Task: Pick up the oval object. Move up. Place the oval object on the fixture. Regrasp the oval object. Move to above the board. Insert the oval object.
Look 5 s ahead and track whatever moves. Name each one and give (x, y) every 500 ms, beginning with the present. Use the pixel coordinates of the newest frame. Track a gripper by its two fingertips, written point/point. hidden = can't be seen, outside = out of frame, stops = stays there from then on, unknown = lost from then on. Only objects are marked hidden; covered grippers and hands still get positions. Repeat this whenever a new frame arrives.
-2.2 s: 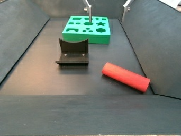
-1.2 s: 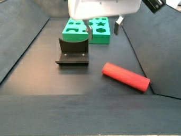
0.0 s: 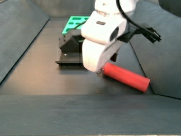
red oval peg: (126, 77) (126, 77) (125, 77) (125, 76) (125, 75) (128, 64) (132, 53) (136, 35) (122, 29) (99, 30) (77, 31)
gripper: (101, 76)/(112, 62) (106, 82)/(115, 67) (110, 77)/(114, 71) (109, 76)/(114, 70) (109, 73)/(113, 67) (110, 64)/(115, 58) (112, 53)/(117, 47) (116, 34)/(121, 29) (101, 29)/(109, 26) (85, 27)/(95, 26) (73, 26)/(84, 27)

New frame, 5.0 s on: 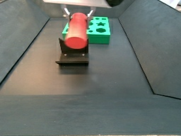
red oval peg: (77, 31) (70, 20) (73, 17) (75, 18) (75, 24) (75, 34) (74, 43) stops
gripper: (73, 26)/(84, 27) (67, 13)/(78, 14) (68, 10)/(79, 10) (69, 8)/(79, 8) (70, 9)/(80, 9) (71, 27)/(80, 27) (67, 35)/(83, 35) (63, 24)/(84, 25) (62, 9)/(84, 10) (74, 9)/(96, 10) (87, 9)/(109, 11)

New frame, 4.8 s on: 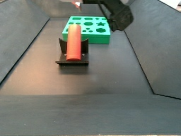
red oval peg: (74, 43) (74, 43) (74, 43) (74, 43) (74, 43) (74, 43) (74, 43) (74, 43) (74, 43) (74, 43) (76, 39)
gripper: (81, 9)/(103, 10) (93, 18)/(112, 20) (94, 26)/(111, 30) (96, 27)/(108, 32) (98, 28)/(105, 32) (99, 30)/(102, 31) (95, 30)/(95, 30) (88, 30)/(87, 31) (82, 30)/(80, 31) (77, 30)/(75, 31) (74, 29)/(72, 29)

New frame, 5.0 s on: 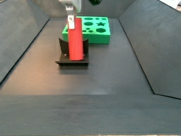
red oval peg: (76, 39) (79, 25) (80, 14) hidden hidden hidden hidden hidden hidden (100, 3) (97, 3)
gripper: (74, 29)/(72, 29) (77, 15)/(76, 13) outside outside outside outside outside outside outside outside outside

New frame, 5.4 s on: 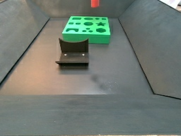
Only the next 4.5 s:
red oval peg: (95, 3) (93, 3) (91, 3) (88, 3) (86, 4) (86, 5) (87, 7) (88, 8) (88, 9) (90, 10)
gripper: outside outside outside outside outside outside outside outside outside (89, 2)/(88, 4)

